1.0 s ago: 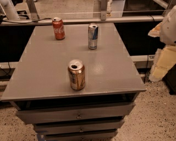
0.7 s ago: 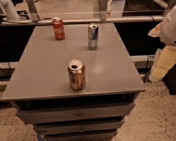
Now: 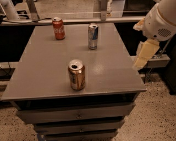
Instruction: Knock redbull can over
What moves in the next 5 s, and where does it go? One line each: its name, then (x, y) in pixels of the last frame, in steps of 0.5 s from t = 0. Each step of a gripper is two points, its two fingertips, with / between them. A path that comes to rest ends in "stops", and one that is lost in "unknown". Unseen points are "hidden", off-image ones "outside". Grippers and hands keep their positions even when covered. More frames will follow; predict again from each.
blue and silver Red Bull can: (93, 36) (93, 36) (93, 36) (93, 36) (94, 36) (89, 37) (85, 38) (72, 39) (60, 39) (61, 45) (61, 44)
robot gripper with yellow fingers: (136, 68)/(134, 28) (115, 61)/(119, 27) (95, 55)/(105, 26) (88, 50)/(99, 25) (83, 48)/(95, 25) (79, 49)/(91, 28) (74, 46)/(87, 30) (66, 47)/(79, 32) (57, 48)/(71, 33) (56, 49)/(70, 34) (67, 44)/(79, 28)

